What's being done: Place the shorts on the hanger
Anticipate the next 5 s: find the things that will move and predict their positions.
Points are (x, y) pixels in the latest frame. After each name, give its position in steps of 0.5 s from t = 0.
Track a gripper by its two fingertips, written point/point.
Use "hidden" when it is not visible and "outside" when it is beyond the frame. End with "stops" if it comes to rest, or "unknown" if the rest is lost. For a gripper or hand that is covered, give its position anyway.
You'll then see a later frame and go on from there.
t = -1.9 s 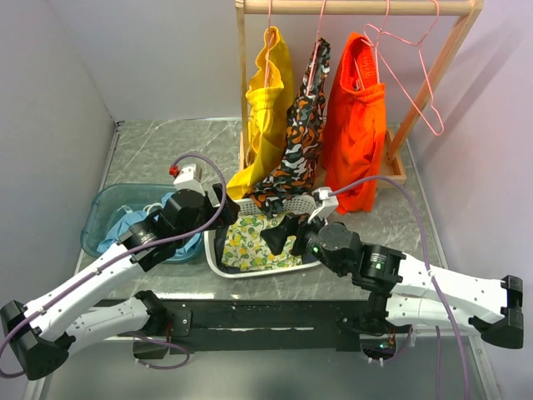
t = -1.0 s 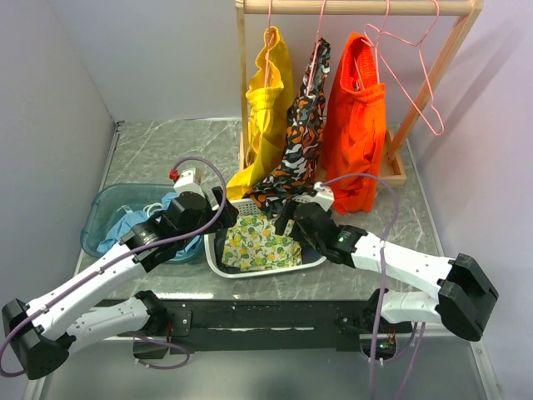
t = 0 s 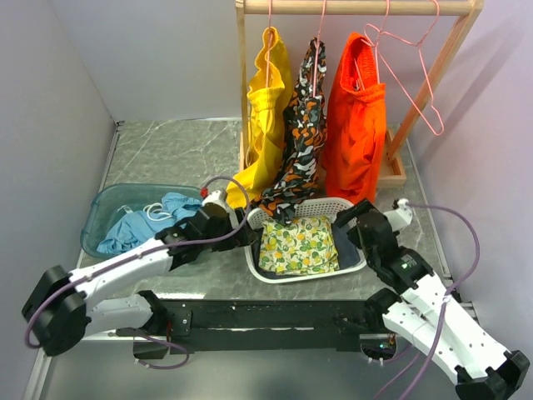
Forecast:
white laundry basket: (305, 240) (315, 239) (363, 240) (387, 244) stops
light blue shorts: (152, 227) (152, 227) (152, 227) (152, 227) (152, 227) (152, 227) (152, 227) (156, 227) (161, 212) (163, 204) (165, 197)
robot's left gripper: (231, 241)/(256, 237) (257, 240)/(283, 238) (303, 237)/(329, 238) (327, 243)/(353, 246) (300, 244)/(325, 250) (211, 209)/(237, 199) (155, 222)/(175, 202) (173, 214)/(183, 202) (164, 176)/(164, 175) (155, 156)/(155, 156) (152, 150)/(152, 150)
robot's right gripper: (340, 214)/(360, 233) (340, 182)/(361, 199) (348, 173)/(369, 190) (344, 175)/(366, 190) (342, 177)/(366, 191) (306, 200)/(333, 206) (257, 233)/(286, 230) (247, 241)/(275, 235) (217, 230)/(246, 221) (180, 214)/(208, 207) (178, 203)/(182, 203)

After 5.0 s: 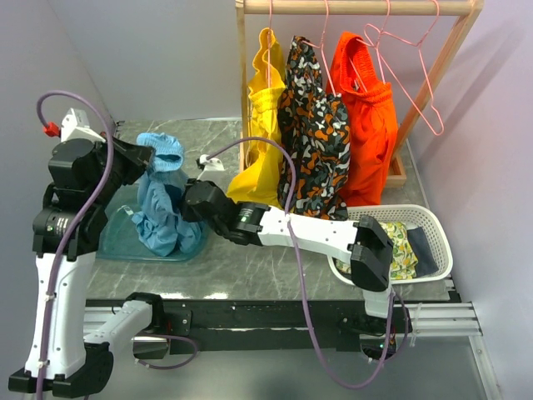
light blue shorts: (165, 197) (206, 173) (248, 210) (266, 238) (268, 238) (271, 239) (276, 233) (280, 207) (278, 235) (275, 247) (275, 247)
robot's left gripper: (151, 149)/(151, 149) (158, 116)/(159, 116) (195, 185)/(202, 180) (224, 227)/(232, 225) (243, 251)/(251, 252) (253, 247)/(264, 247) (243, 221)/(244, 221) (212, 153)/(213, 153) (227, 206)/(227, 206) (237, 218)/(237, 218) (235, 217)/(235, 217)
robot's right gripper: (180, 202)/(181, 202) (244, 137)/(244, 137) (276, 179)/(276, 179) (299, 204)/(299, 204) (302, 202)/(302, 202) (308, 207)/(308, 207) (325, 213)/(325, 213) (349, 177)/(349, 177) (327, 217)/(327, 217) (306, 195)/(330, 192) (378, 78)/(409, 88)

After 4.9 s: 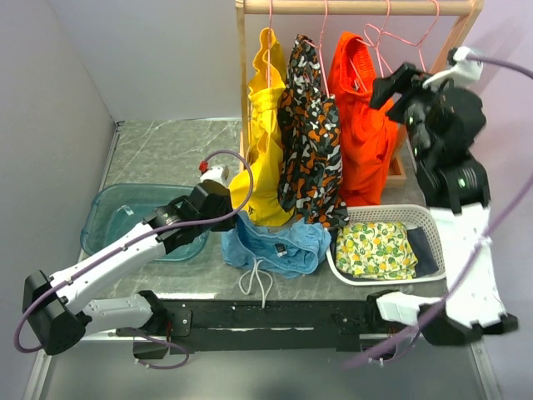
light blue shorts: (275, 247) (275, 247) (274, 248) (273, 248) (273, 248) (273, 248) (273, 248) (272, 248) (270, 244) (267, 242) (262, 239)
pink wire hanger: (409, 67) (409, 67) (409, 67) (406, 65) (424, 58) (419, 64) (427, 74) (423, 108) (323, 192) (304, 237) (287, 243)
robot's left gripper: (235, 217)/(236, 217) (229, 220)/(230, 220) (233, 224)/(234, 224) (233, 223)/(233, 223) (234, 223)/(234, 223) (234, 222)/(235, 222) (234, 222)/(234, 222) (229, 220)/(229, 220) (221, 211)/(221, 211) (217, 208)/(217, 208) (216, 205)/(216, 205)
robot's right gripper: (377, 80)/(408, 90) (412, 70)/(439, 81) (411, 70)/(436, 79) (410, 84)/(418, 86) (417, 76)/(417, 76) (409, 80)/(409, 80) (419, 86)/(419, 86) (402, 144)/(402, 144) (333, 218)/(333, 218) (317, 255)/(317, 255) (301, 262)/(301, 262)

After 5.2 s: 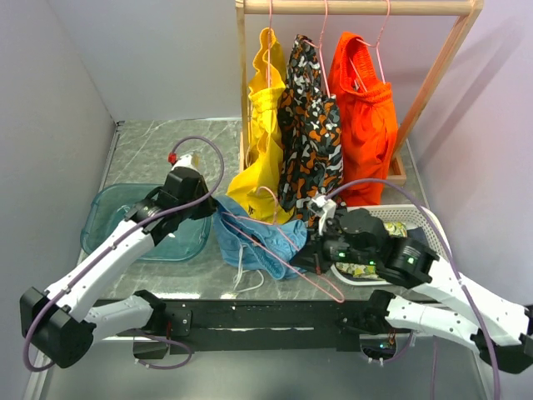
pink wire hanger: (279, 245) (262, 248) (252, 241) (249, 241) (249, 241) (249, 241) (248, 243) (246, 243) (244, 243) (242, 242) (242, 233)
robot's left gripper: (216, 204)/(216, 204) (231, 212)/(232, 212) (206, 210)/(219, 209) (226, 226)/(238, 230) (234, 219)/(251, 225) (234, 211)/(255, 219) (243, 214)/(244, 214) (236, 209)/(237, 209) (235, 209)/(236, 209) (235, 209)/(236, 209) (225, 199)/(226, 199)
robot's right gripper: (290, 261)/(290, 261) (263, 264)/(263, 264) (251, 255)/(251, 255) (249, 257)/(249, 257) (248, 257)/(248, 257) (247, 257)/(247, 257) (246, 257)/(251, 253) (274, 239)/(286, 233) (257, 269)/(273, 263) (247, 271)/(262, 266) (269, 255)/(269, 255)

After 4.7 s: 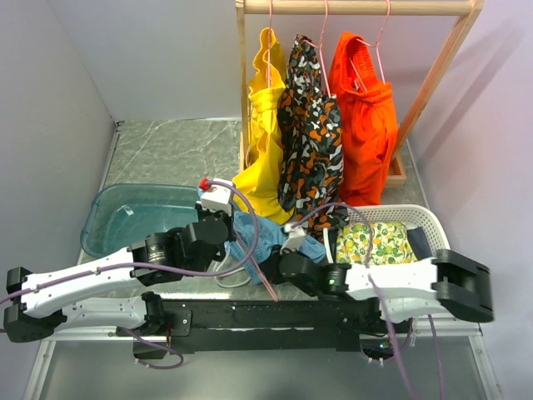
pink wire hanger: (242, 241) (242, 227) (242, 223) (245, 226) (249, 227) (250, 227) (245, 221) (239, 215) (240, 208) (236, 208) (237, 205)
robot's left gripper: (231, 207)/(232, 207) (218, 191)/(219, 191) (209, 180)/(209, 180) (203, 185)/(203, 185) (205, 189)/(206, 189) (203, 191)/(204, 190) (210, 186)/(211, 186) (220, 181)/(221, 181) (230, 170)/(231, 170) (225, 161)/(226, 161) (232, 156)/(233, 156)
robot's right gripper: (261, 265)/(262, 264) (275, 251)/(275, 251) (288, 250)/(288, 250) (287, 245)/(287, 245) (292, 248)/(292, 248) (289, 244)/(289, 244) (281, 217)/(281, 217) (280, 205)/(280, 205) (273, 200)/(278, 200) (275, 200)/(292, 189) (257, 233)/(275, 215)

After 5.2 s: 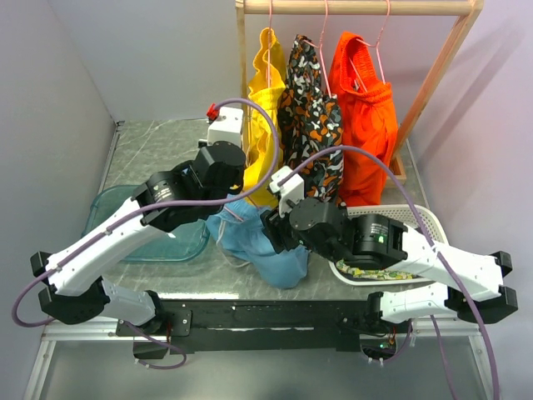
light blue shorts: (259, 238) (257, 237) (258, 231) (276, 206) (307, 177) (354, 157) (415, 138) (433, 143) (449, 149) (436, 165) (405, 185)
pink wire hanger: (238, 203) (238, 199) (245, 189) (289, 155) (355, 114) (436, 99) (520, 88) (519, 94) (515, 101) (489, 115) (450, 133)
robot's left gripper: (231, 156)/(231, 156) (234, 158)/(235, 158) (228, 153)/(248, 157) (193, 144)/(229, 150) (193, 156)/(226, 150) (204, 151)/(233, 144) (207, 152)/(235, 146) (210, 154)/(237, 149) (211, 156)/(239, 151) stops
robot's right gripper: (263, 229)/(280, 215) (268, 222)/(270, 220) (277, 222)/(279, 221) (293, 217)/(295, 216) (360, 193)/(362, 192) (416, 185)/(417, 184) (480, 179)/(480, 177) (528, 178)/(528, 177) (512, 178)/(513, 177) (450, 180)/(451, 180) (425, 190)/(427, 190)

